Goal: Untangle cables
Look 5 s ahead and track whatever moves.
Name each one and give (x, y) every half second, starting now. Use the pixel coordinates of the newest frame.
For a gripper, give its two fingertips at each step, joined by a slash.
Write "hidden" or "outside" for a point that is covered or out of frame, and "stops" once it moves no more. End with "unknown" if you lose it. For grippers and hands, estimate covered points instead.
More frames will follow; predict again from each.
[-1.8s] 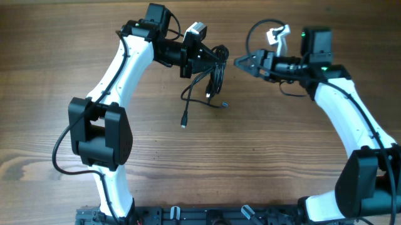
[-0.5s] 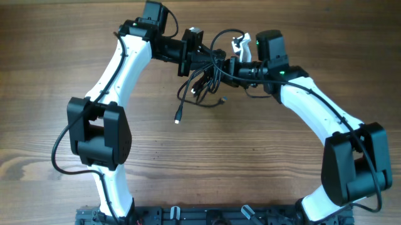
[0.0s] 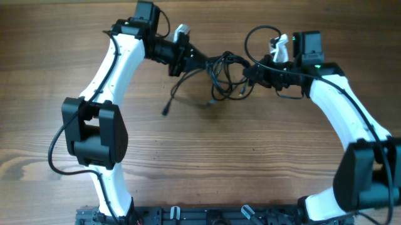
black cable: (211, 77) (217, 84) (226, 96) (215, 100) (205, 93) (223, 82) (223, 81) (224, 80) (224, 78) (210, 70) (205, 67)
black cable: (228, 77) (235, 86) (242, 99) (232, 105) (221, 98) (236, 91) (237, 88) (238, 89) (245, 90) (246, 91) (251, 77)
black cable: (226, 76) (233, 82) (241, 95) (230, 101) (218, 94) (235, 86) (236, 84) (237, 85) (243, 86) (246, 87) (249, 73)
robot's left gripper: (208, 63)/(208, 63) (202, 83)/(202, 83) (207, 92)/(208, 92) (177, 87)/(177, 87) (184, 78)/(185, 78) (216, 65)/(217, 65) (219, 64)/(219, 64) (219, 64)/(219, 64) (217, 61)/(217, 61) (182, 43)/(182, 43) (171, 55)/(171, 55)
robot's right gripper: (247, 73)/(247, 73) (259, 77)/(260, 77) (272, 95)/(272, 95) (288, 103)/(288, 104) (261, 88)/(279, 95) (242, 70)/(254, 77) (235, 71)/(245, 78) (225, 68)/(234, 73) (232, 81)/(233, 82) (243, 78)/(244, 79) (245, 64)/(246, 65)

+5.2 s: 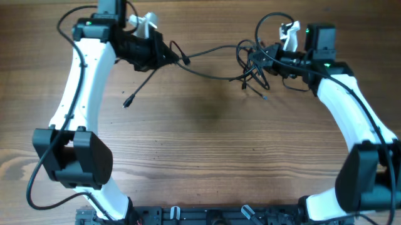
black cable: (205, 66) (222, 77) (222, 89) (216, 99) (213, 100) (211, 99) (211, 99) (211, 99) (214, 96) (213, 92) (215, 83)
black cable: (254, 68) (256, 70) (254, 78) (247, 90) (239, 91) (236, 88) (236, 88) (236, 88) (238, 87) (239, 83) (240, 81)
black cable: (252, 64) (254, 66) (252, 74) (245, 87) (236, 88) (232, 86) (232, 86) (232, 86) (234, 85) (234, 81) (237, 78)
robot's left gripper: (177, 60)/(177, 60) (188, 82)/(199, 79) (163, 74)/(188, 62) (147, 67)/(160, 58) (168, 61)/(183, 54) (212, 79)/(223, 75) (223, 97)/(236, 92) (225, 98)/(238, 93) (224, 94)/(233, 90) (225, 88)/(226, 88) (230, 75)/(231, 75)
robot's right gripper: (251, 56)/(252, 57) (253, 54)/(254, 54) (248, 69)/(249, 70) (248, 71)/(251, 72) (242, 66)/(261, 76) (268, 64)/(285, 77) (267, 65)/(286, 78) (267, 66)/(286, 78) (267, 66)/(286, 78) (267, 66)/(286, 78) (262, 66)/(280, 76)

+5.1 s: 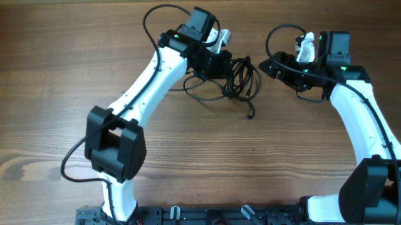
black cable: (215, 81) (214, 74) (214, 73) (214, 72) (214, 71) (211, 74) (208, 78) (205, 79) (209, 76) (210, 74) (209, 72)
black cable: (241, 81) (238, 74) (239, 76) (242, 76) (243, 77) (236, 81) (230, 85) (223, 86) (223, 83) stops
black cable: (237, 77) (234, 71) (234, 73) (235, 73) (234, 74) (229, 78) (223, 81) (217, 83) (213, 80) stops
robot's left gripper: (232, 73)/(232, 73) (232, 65)/(232, 65) (233, 66)/(233, 66) (234, 66)/(234, 66) (213, 70)/(213, 70) (193, 75)/(193, 75) (182, 72)/(182, 72) (171, 70)/(171, 70) (199, 67)/(200, 67) (205, 63)/(205, 63) (206, 63)/(206, 63)
robot's right gripper: (259, 66)/(276, 76) (245, 69)/(258, 75) (235, 63)/(245, 67) (231, 66)/(237, 70) (258, 54)/(258, 54) (296, 54)/(296, 54) (306, 87)/(307, 87) (300, 84)/(307, 91) (280, 72)/(290, 79) (242, 68)/(251, 74) (222, 78)/(223, 79)

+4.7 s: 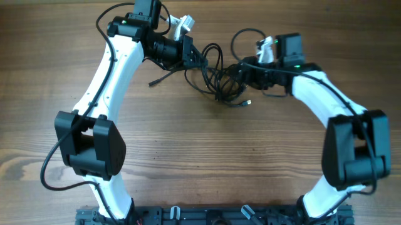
black cable: (210, 73) (211, 70) (218, 65) (219, 72) (216, 73) (210, 76) (206, 78) (208, 67) (211, 48) (211, 42) (211, 47)
black cable: (223, 83) (226, 77) (242, 66) (257, 75) (257, 78) (251, 83) (243, 85) (242, 82) (241, 75) (228, 64) (227, 66)
black cable: (212, 79) (214, 74) (229, 66) (233, 73) (230, 74) (222, 76) (216, 80) (213, 76) (207, 66) (200, 63) (201, 68)
robot's left gripper: (206, 63)/(206, 63) (203, 63)/(203, 63) (183, 68)/(184, 68) (177, 68)/(177, 68) (169, 71)/(170, 71) (167, 71)/(167, 71) (175, 71)/(175, 71) (187, 67)/(188, 67) (204, 3)/(204, 3) outside outside
robot's right gripper: (228, 72)/(235, 77) (225, 64)/(225, 65) (280, 46)/(280, 46) (318, 85)/(318, 85) (313, 87)/(313, 87) (316, 97)/(317, 97) (292, 76)/(303, 84) (282, 68)/(292, 76) (263, 62)/(272, 68) (249, 59)/(258, 62) (245, 60)/(253, 62)

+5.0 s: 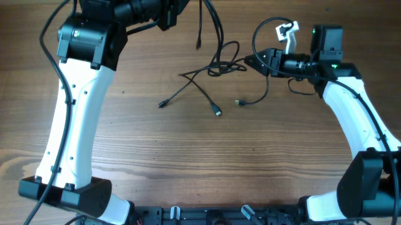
black cable: (211, 47) (204, 50) (203, 52) (201, 55) (198, 65) (205, 77) (251, 83) (249, 82) (249, 76) (247, 77) (245, 78)
black cable: (227, 66) (215, 66) (214, 68) (209, 71) (209, 78) (224, 86) (243, 93) (239, 93) (237, 91) (236, 90) (234, 89)
black cable: (201, 68) (191, 74) (190, 76) (188, 81) (194, 90) (213, 95) (238, 93) (235, 85) (232, 85) (230, 86) (229, 86)
robot's left gripper: outside outside outside outside (188, 20)/(188, 20) (140, 54)/(141, 54) (148, 44)/(166, 40) (208, 51)/(220, 49) (231, 57)/(241, 57) (242, 65)/(252, 68) (239, 60)/(251, 63)
robot's right gripper: (245, 60)/(253, 62) (244, 62)/(251, 63) (217, 68)/(226, 72) (213, 67)/(218, 70) (216, 69)/(216, 69) (251, 63)/(251, 63) (265, 63)/(266, 63) (256, 62)/(256, 62) (262, 52)/(262, 52) (252, 47)/(252, 47) (251, 43)/(251, 43)

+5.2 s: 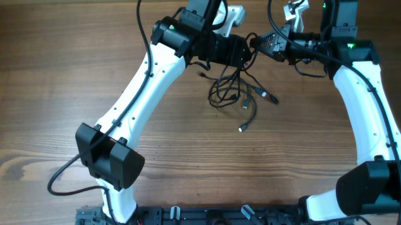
black cable: (244, 79) (244, 79) (249, 74) (246, 59) (224, 54) (206, 51) (206, 70) (180, 81) (162, 87) (156, 88) (145, 88)
black cable: (233, 89) (233, 89) (233, 90) (243, 83) (252, 88) (254, 94) stops
black cable: (228, 86) (227, 86) (227, 88) (238, 80) (250, 85) (254, 91) stops
robot's left gripper: (236, 53)/(250, 56) (237, 58)/(251, 60) (239, 60)/(239, 60) (202, 37)/(203, 37) (165, 35)/(165, 35) (144, 33)/(144, 33) (162, 33)/(166, 32) (131, 36)/(137, 34) (125, 39)/(132, 36) (125, 40)/(133, 36) (115, 38)/(122, 35)
robot's right gripper: (251, 43)/(251, 43) (251, 43)/(251, 43) (266, 42)/(266, 42) (306, 56)/(306, 57) (305, 59)/(306, 60) (305, 52)/(305, 52) (268, 39)/(269, 39) (244, 55)/(245, 55) (212, 70)/(227, 72) (196, 82)/(210, 82) (168, 82)/(181, 80)

